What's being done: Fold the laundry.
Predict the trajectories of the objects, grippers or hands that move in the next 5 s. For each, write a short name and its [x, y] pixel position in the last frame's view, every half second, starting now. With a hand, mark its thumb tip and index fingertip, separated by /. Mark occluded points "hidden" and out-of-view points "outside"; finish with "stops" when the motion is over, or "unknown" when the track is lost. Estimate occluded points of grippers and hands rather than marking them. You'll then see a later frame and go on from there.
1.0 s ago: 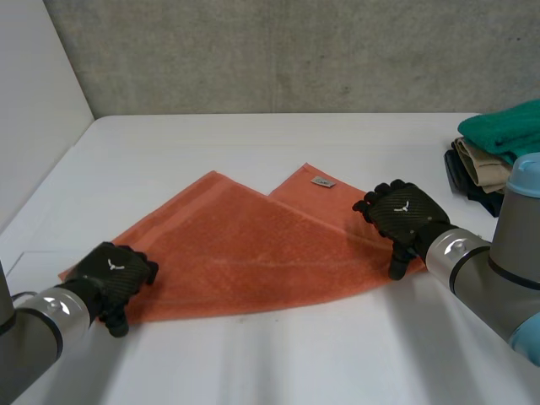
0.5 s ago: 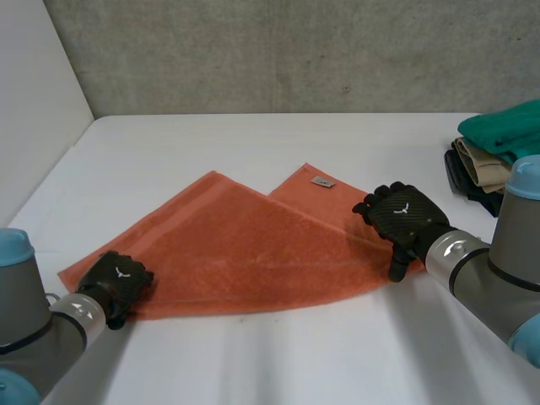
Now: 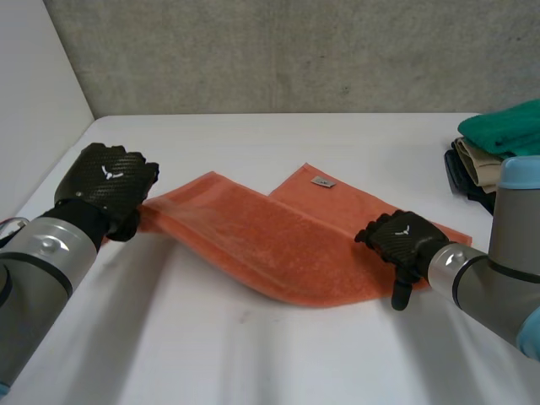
orange towel: [287, 236] [269, 205] [264, 219] [255, 229] [250, 230] [262, 194] [273, 103] [272, 141] [270, 203] [273, 220] [275, 236]
left robot hand: [128, 234]/[143, 201] [94, 167]/[103, 140] [129, 169]/[137, 151] [144, 173]/[149, 158] [137, 169]/[140, 154] [140, 117]/[145, 104] [141, 128]/[148, 113] [140, 193]/[151, 175] [135, 254]/[150, 234] [110, 264]/[127, 246] [84, 274]/[105, 258]
right robot hand: [398, 305]/[357, 240] [436, 180]/[421, 153] [408, 117]/[401, 99] [378, 229]/[360, 179] [392, 233]/[379, 203] [409, 131]/[399, 115] [396, 123]/[384, 103] [397, 176]/[385, 158] [406, 232]/[394, 216] [427, 257]/[411, 241] [449, 281]/[428, 267]

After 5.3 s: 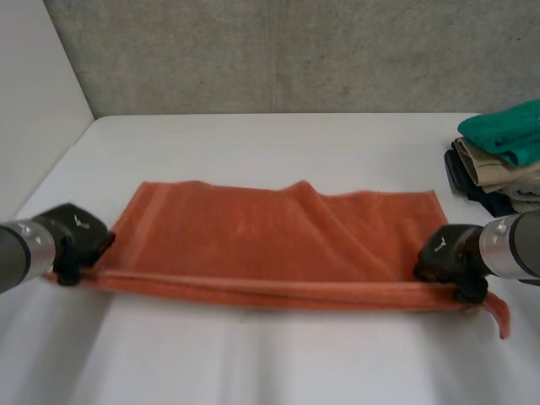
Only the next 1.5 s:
orange towel: [277, 246] [274, 221] [270, 196] [268, 181]
left robot hand: [69, 280]/[91, 265] [85, 246]/[101, 231] [101, 211]/[111, 197] [111, 191]/[116, 177]
right robot hand: [462, 296]/[439, 282] [441, 264]/[424, 249] [420, 231]/[408, 217] [408, 212]/[399, 197]

